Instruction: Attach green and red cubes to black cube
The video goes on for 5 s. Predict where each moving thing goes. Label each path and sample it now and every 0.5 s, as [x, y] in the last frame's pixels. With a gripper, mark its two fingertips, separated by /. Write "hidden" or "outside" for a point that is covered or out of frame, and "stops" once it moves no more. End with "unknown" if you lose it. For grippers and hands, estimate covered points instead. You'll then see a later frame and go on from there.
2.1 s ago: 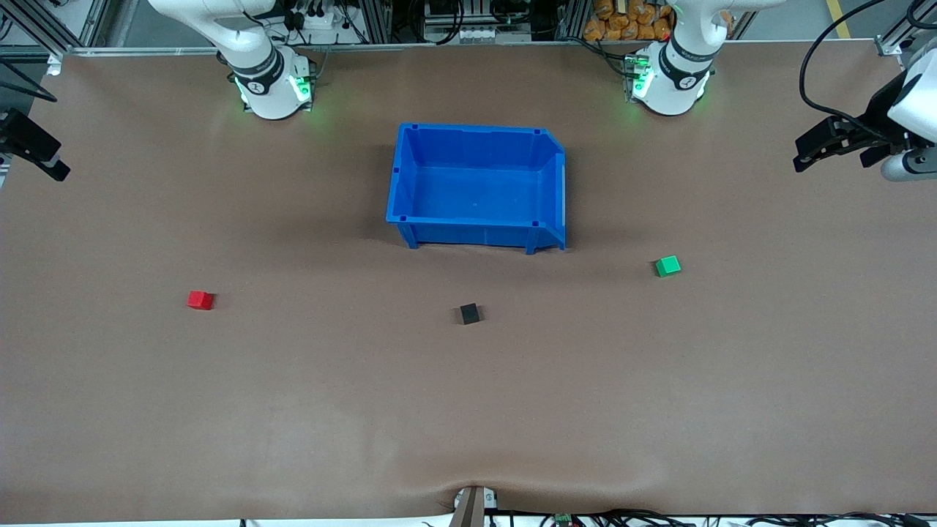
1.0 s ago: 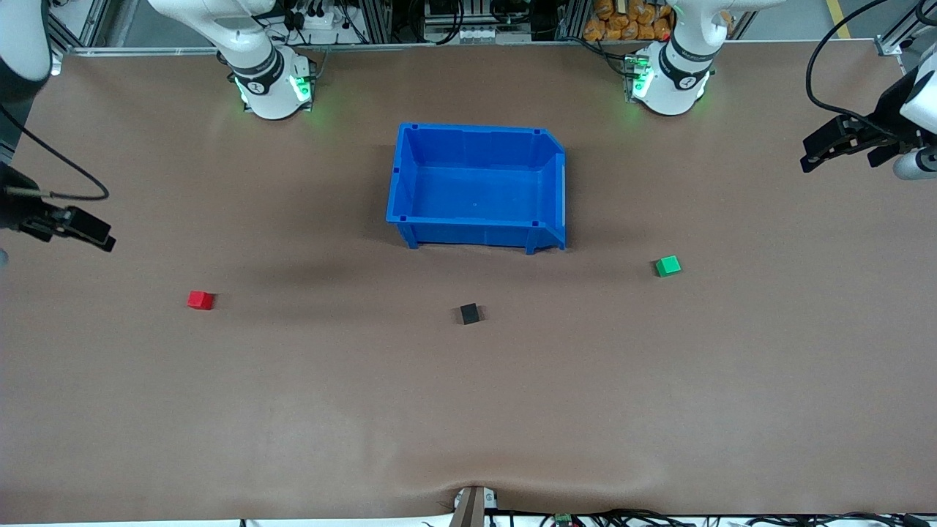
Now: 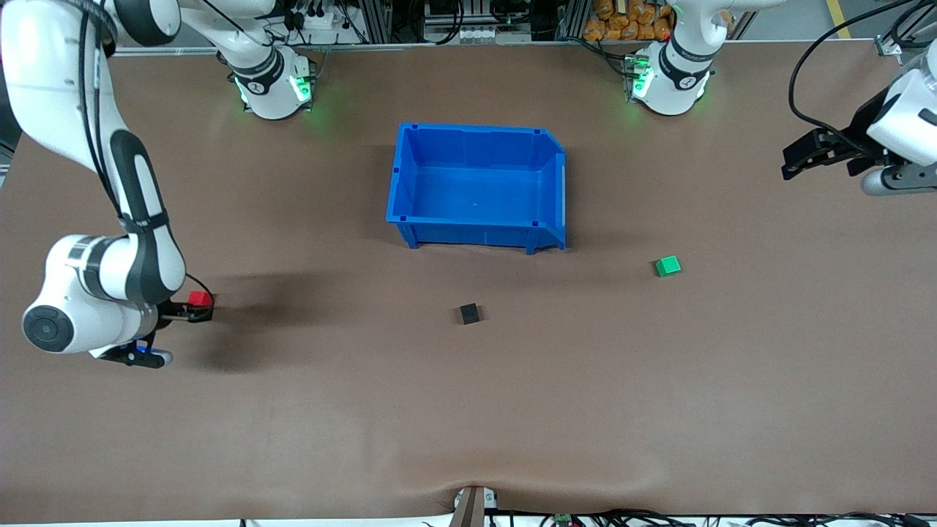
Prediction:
red cube: [201, 300] [204, 300] [209, 306] [279, 311] [348, 315] [389, 315] [429, 315] [457, 316] [465, 321] stops
green cube: [668, 266] [668, 266] [668, 266] [668, 266] [667, 267] [666, 267] [664, 268] [658, 269] [626, 284] [576, 316] [541, 326]
robot's left gripper: [788, 177]/[849, 172] [755, 210]/[811, 207] [708, 247]/[755, 243] [684, 260]/[725, 256] [665, 277]/[701, 271] [655, 277]/[689, 268] [657, 277]/[685, 268] [663, 277]/[677, 272] [635, 292]/[646, 282] [571, 328]/[574, 313] [552, 336]/[550, 320]
robot's right gripper: [169, 314]/[210, 319] [189, 310]/[214, 313] [200, 314]/[215, 317] [275, 315]/[287, 326] [370, 316]/[376, 333] [434, 314]/[438, 330] [451, 312]/[455, 328] [468, 309]/[470, 324] [476, 313]/[477, 333] [421, 324]/[425, 366] [285, 333]/[302, 375]

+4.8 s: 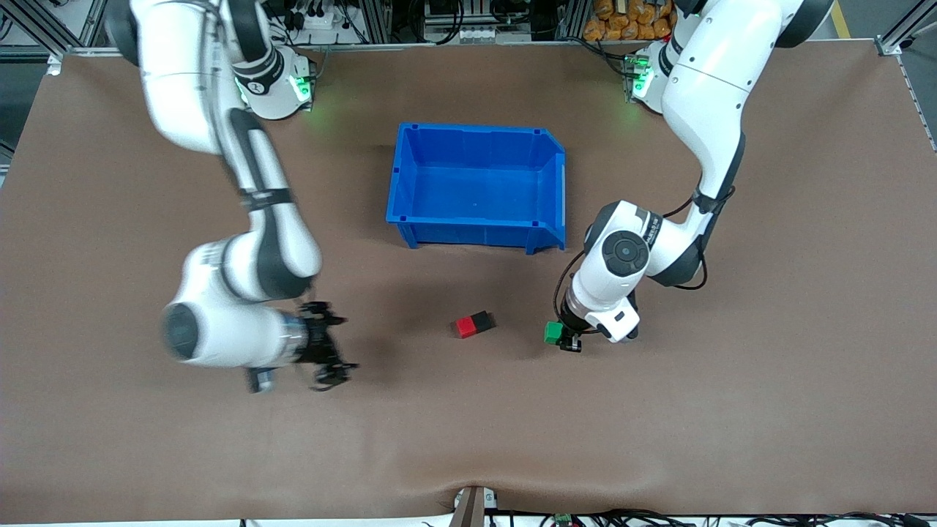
red cube: [466, 326] [466, 326] [466, 326] [465, 323] [464, 320] [461, 315] [457, 300] stops
black cube: [482, 321] [482, 321] [482, 321] [481, 319] [480, 318] [477, 315] [471, 302] stops
green cube: [555, 332] [523, 318] [509, 313] [504, 314] [498, 314] [492, 313] [488, 303] stops
robot's left gripper: [564, 340]/[563, 324] [532, 324]/[529, 308] [519, 319]/[515, 304] [511, 322]/[507, 307] [507, 323]/[503, 307] [500, 318]/[498, 303] [496, 310]/[496, 293] [501, 319]/[505, 281] [536, 315]/[559, 277] [679, 271]/[724, 242] [769, 204]/[827, 189]
robot's right gripper: [355, 327]/[368, 370] [199, 327]/[221, 364] [56, 258]/[108, 268] [71, 204]/[119, 203] [16, 202]/[81, 198] outside/[67, 196] outside/[62, 192] outside/[65, 188] [9, 195]/[78, 189] stops

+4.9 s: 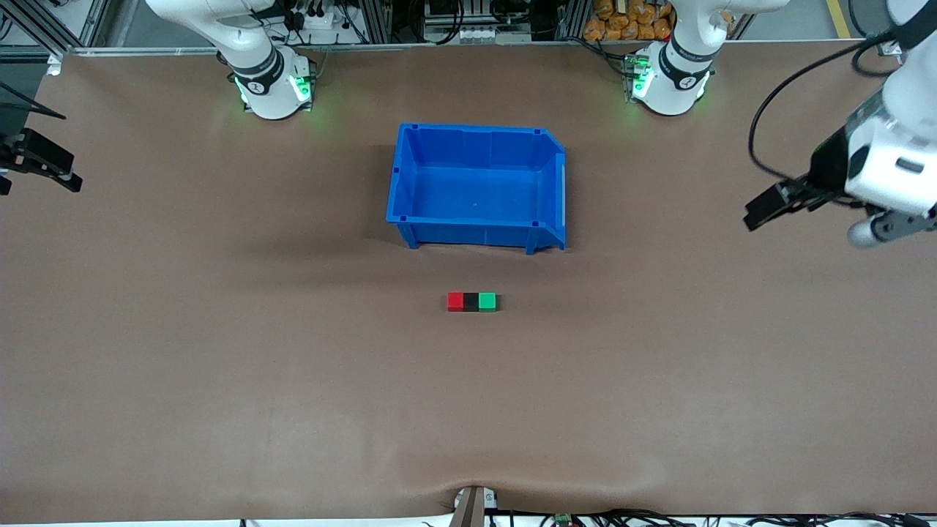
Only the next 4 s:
robot's left gripper: [755, 226]/[809, 206] [798, 152]/[858, 141] [791, 141]/[853, 131] [792, 132]/[854, 121] [794, 131]/[856, 122] [798, 131]/[861, 122] stops

